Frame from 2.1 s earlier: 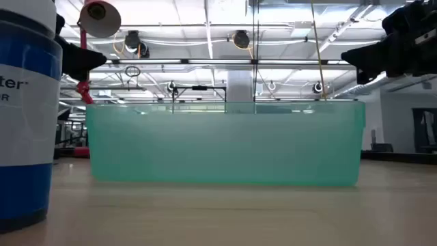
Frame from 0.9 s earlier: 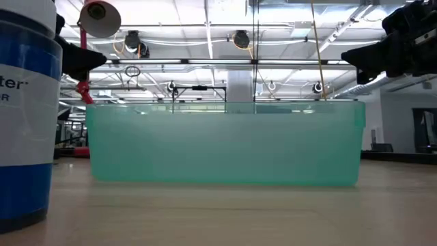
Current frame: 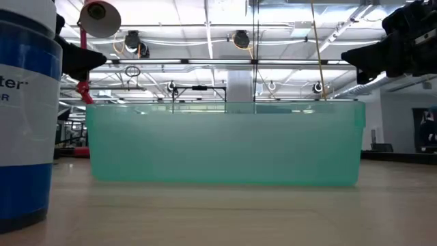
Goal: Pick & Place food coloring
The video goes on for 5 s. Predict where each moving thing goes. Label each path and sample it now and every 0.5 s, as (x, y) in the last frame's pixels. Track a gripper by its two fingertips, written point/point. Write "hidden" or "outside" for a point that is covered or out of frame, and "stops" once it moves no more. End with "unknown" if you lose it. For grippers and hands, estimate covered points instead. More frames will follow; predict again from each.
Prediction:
robot's right gripper: (343, 62)/(343, 62) (343, 62)/(343, 62) (340, 43)/(340, 43) (341, 37)/(341, 37) (324, 36)/(325, 38) (314, 68)/(315, 70) (331, 111)/(331, 111) (330, 130)/(330, 130) (326, 138)/(327, 137) (321, 139)/(322, 139) (325, 145)/(325, 144)

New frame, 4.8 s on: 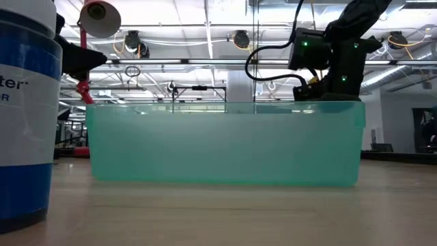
red-capped food coloring bottle: hidden hidden hidden hidden hidden hidden (251, 48) (237, 64) hidden hidden hidden
robot's right gripper: (325, 146)/(325, 145) (326, 144)/(326, 144) (327, 145)/(327, 144) (327, 144)/(327, 144) (326, 144)/(326, 144) (310, 116)/(311, 116) (266, 54)/(266, 55) (233, 57)/(232, 59) (236, 108)/(235, 109) (218, 122)/(216, 123) (224, 147)/(222, 147)

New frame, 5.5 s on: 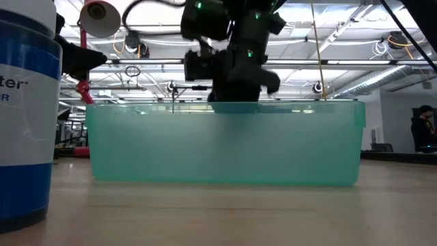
robot's right gripper: (226, 142)/(222, 142) (233, 80)/(232, 80) (280, 108)/(281, 105) (295, 133)/(295, 131) (295, 135)/(295, 133) (293, 136)/(293, 134) (293, 142)/(293, 140) (294, 142)/(294, 141) (298, 147)/(298, 145) (295, 148)/(295, 146) (293, 148)/(294, 146)

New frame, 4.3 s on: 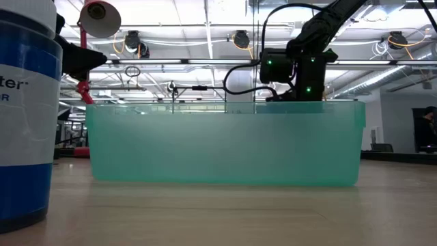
robot's right gripper: (299, 149)/(299, 147) (295, 148)/(295, 146) (294, 147)/(294, 146) (282, 121)/(282, 121) (250, 63)/(248, 65) (275, 146)/(273, 146) (277, 151)/(272, 150) (270, 107)/(262, 109) (258, 86)/(257, 83) (266, 111)/(268, 110) (269, 138)/(270, 136)

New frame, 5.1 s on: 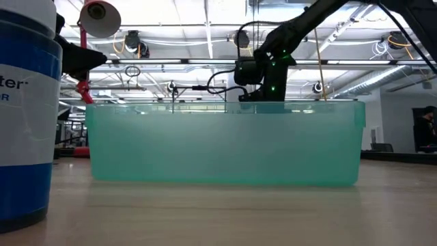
robot's right gripper: (268, 140)/(269, 139) (266, 144)/(267, 143) (268, 145)/(269, 143) (268, 144)/(269, 144) (266, 144)/(266, 143) (260, 102)/(260, 102) (257, 69)/(256, 70) (259, 97)/(257, 98) (262, 131)/(260, 131) (258, 137)/(256, 137) (259, 142)/(257, 142)

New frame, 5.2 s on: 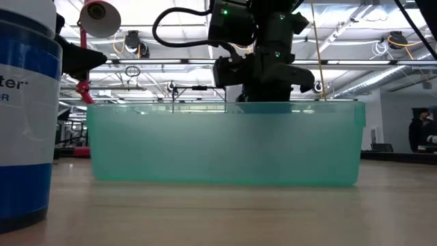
robot's right gripper: (261, 143)/(257, 143) (259, 119)/(255, 120) (252, 81)/(252, 82) (263, 114)/(262, 115) (268, 128)/(267, 129) (264, 129)/(263, 130) (268, 146)/(267, 145) (269, 146)/(268, 145) (269, 146)/(268, 145) (268, 145)/(268, 145) (247, 128)/(247, 128)

